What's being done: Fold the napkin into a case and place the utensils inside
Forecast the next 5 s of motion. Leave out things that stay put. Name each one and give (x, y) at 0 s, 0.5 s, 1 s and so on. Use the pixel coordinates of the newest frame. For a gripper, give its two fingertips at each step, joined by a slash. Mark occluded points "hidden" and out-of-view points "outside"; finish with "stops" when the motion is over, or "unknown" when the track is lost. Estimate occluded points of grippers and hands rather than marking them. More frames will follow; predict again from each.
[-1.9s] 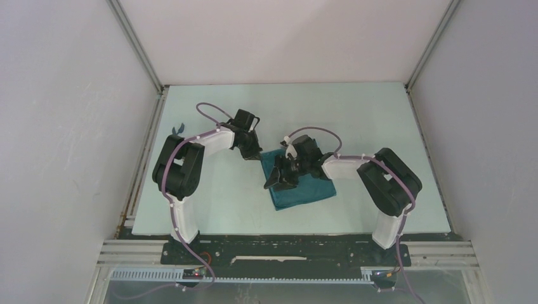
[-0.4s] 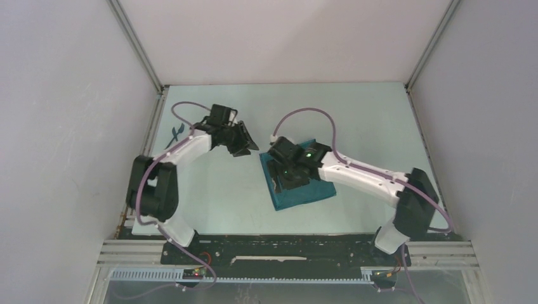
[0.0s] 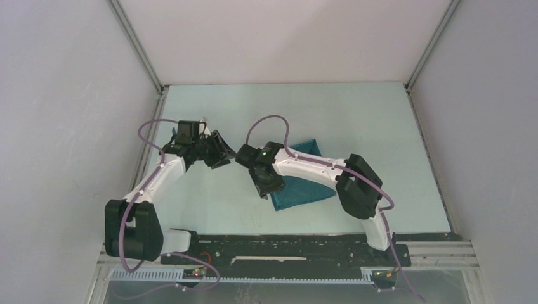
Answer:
teal cloth napkin: (297, 175) (297, 175) (297, 175) (297, 175) (297, 174) (297, 173) (297, 173) (291, 173) (255, 172) (207, 166) (241, 158)
robot's left gripper: (230, 161)/(237, 156) (226, 165)/(233, 160) (227, 165)/(233, 160) (225, 165)/(231, 159) (228, 170)/(236, 161) (256, 179)/(263, 166) (265, 168)/(268, 160) (267, 162)/(267, 162) (223, 148)/(223, 148) (216, 122)/(216, 122) (267, 131)/(267, 131)
robot's right gripper: (268, 197)/(277, 192) (269, 202)/(278, 197) (270, 204)/(279, 199) (275, 205)/(279, 203) (279, 202)/(279, 202) (278, 196)/(278, 196) (279, 194)/(279, 194) (279, 195)/(279, 195) (240, 190)/(240, 190) (227, 170)/(227, 170) (271, 171)/(271, 171)

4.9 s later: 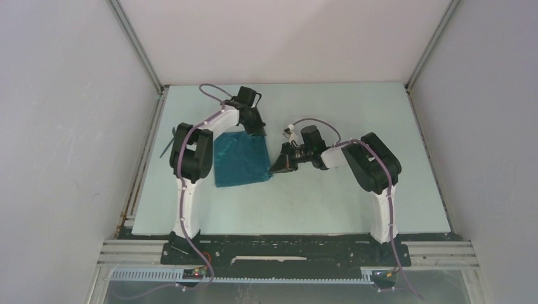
teal cloth napkin: (240, 159) (249, 156) (253, 155) (257, 156) (268, 161) (278, 164) stops
robot's left gripper: (264, 134)/(264, 134) (262, 116)/(274, 109) (234, 155)/(249, 150) (230, 160)/(245, 155) (235, 159)/(249, 153) (254, 147)/(258, 142) (247, 144)/(250, 140) (231, 139)/(238, 129) (223, 156)/(231, 146) (220, 159)/(228, 151) (231, 175)/(238, 161)
robot's right gripper: (268, 172)/(268, 172) (286, 170)/(293, 172) (276, 177)/(285, 178) (283, 177)/(283, 177) (306, 180)/(306, 180) (309, 161)/(323, 162) (247, 177)/(262, 170) (250, 188)/(258, 184) (253, 194)/(262, 188) (259, 190)/(259, 190) (266, 189)/(266, 189)

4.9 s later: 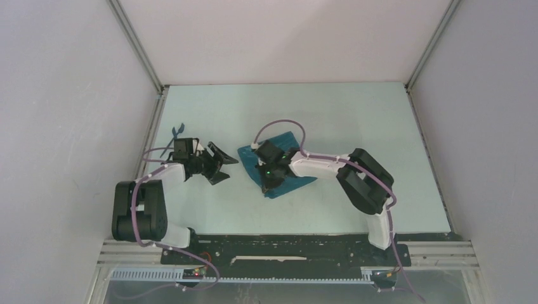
teal cloth napkin: (277, 164) (279, 163) (282, 162) (284, 161) (287, 162) (290, 162) stops
robot's left gripper: (230, 175)/(237, 162) (244, 169)/(250, 154) (244, 164)/(252, 150) (250, 155)/(252, 152) (261, 146)/(261, 146) (272, 144)/(272, 144) (276, 144)/(276, 144) stops
robot's right gripper: (265, 190)/(265, 190) (267, 186)/(267, 186) (280, 180)/(280, 180) (281, 177)/(281, 177) (284, 179)/(284, 179) (286, 181)/(286, 181) (288, 181)/(288, 181) (289, 180)/(289, 180) (291, 181)/(291, 181) (294, 179)/(296, 179) (286, 168)/(296, 167)

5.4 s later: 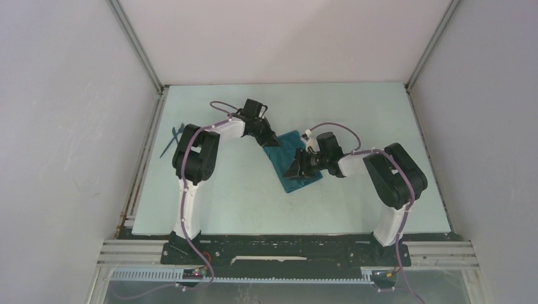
robot's left gripper: (281, 144)/(281, 144) (282, 134)/(290, 127) (275, 130)/(275, 130) (280, 135)/(280, 135) (275, 138)/(275, 138) (276, 139)/(276, 139) (277, 138)/(277, 138) (278, 138)/(278, 138) (275, 129)/(281, 121) (267, 159)/(278, 155) (277, 191)/(293, 194)
robot's right gripper: (283, 175)/(289, 177) (285, 174)/(290, 176) (285, 174)/(290, 176) (286, 175)/(291, 176) (276, 163)/(284, 164) (261, 154)/(268, 158) (270, 171)/(277, 176) (284, 186)/(292, 189) (319, 164)/(330, 170) (318, 172)/(320, 172) (311, 182)/(319, 189)

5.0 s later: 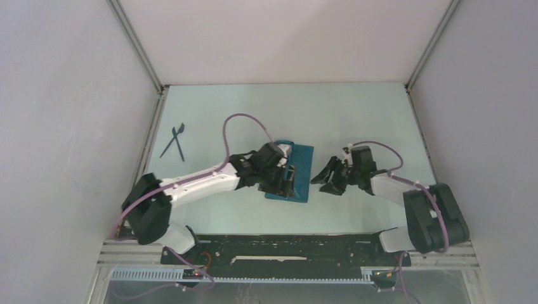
teal cloth napkin: (290, 171) (290, 171) (290, 171) (289, 171) (290, 171) (291, 172) (291, 173) (291, 173) (286, 173) (280, 173) (275, 174)
robot's left gripper: (277, 191)/(293, 195) (306, 197)/(317, 202) (304, 198)/(311, 201) (304, 198)/(304, 198) (304, 194)/(304, 194) (305, 192)/(305, 192) (305, 192)/(305, 192) (307, 195)/(307, 195) (302, 195)/(302, 195) (290, 194)/(290, 194) (280, 197)/(280, 197)
robot's right gripper: (312, 182)/(319, 189) (336, 179)/(346, 187) (337, 181)/(347, 188) (326, 175)/(336, 185) (310, 162)/(316, 173) (303, 160)/(308, 170) (307, 160)/(309, 165) (308, 160)/(308, 160) (300, 155)/(300, 155) (288, 155)/(288, 155) (274, 158)/(274, 158)

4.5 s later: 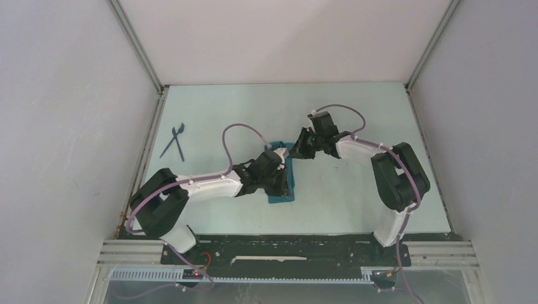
teal cloth napkin: (281, 173) (276, 174) (272, 175) (269, 174) (268, 174) (268, 174) (265, 176) stops
robot's left gripper: (291, 194)/(291, 194) (280, 197)/(280, 197) (274, 201)/(277, 201) (258, 191)/(270, 189) (263, 188)/(275, 184) (270, 181)/(270, 181) (263, 190)/(263, 190) (264, 189)/(264, 189) (264, 188)/(264, 188) (265, 188)/(265, 188) (259, 189)/(268, 187)
robot's right gripper: (289, 155)/(289, 155) (275, 158)/(275, 158) (270, 160)/(270, 160) (266, 156)/(266, 156) (264, 158)/(264, 158) (263, 159)/(263, 159) (263, 162)/(276, 166) (268, 152)/(279, 159) (271, 150)/(276, 154) (271, 152)/(271, 152) (260, 148)/(260, 148)

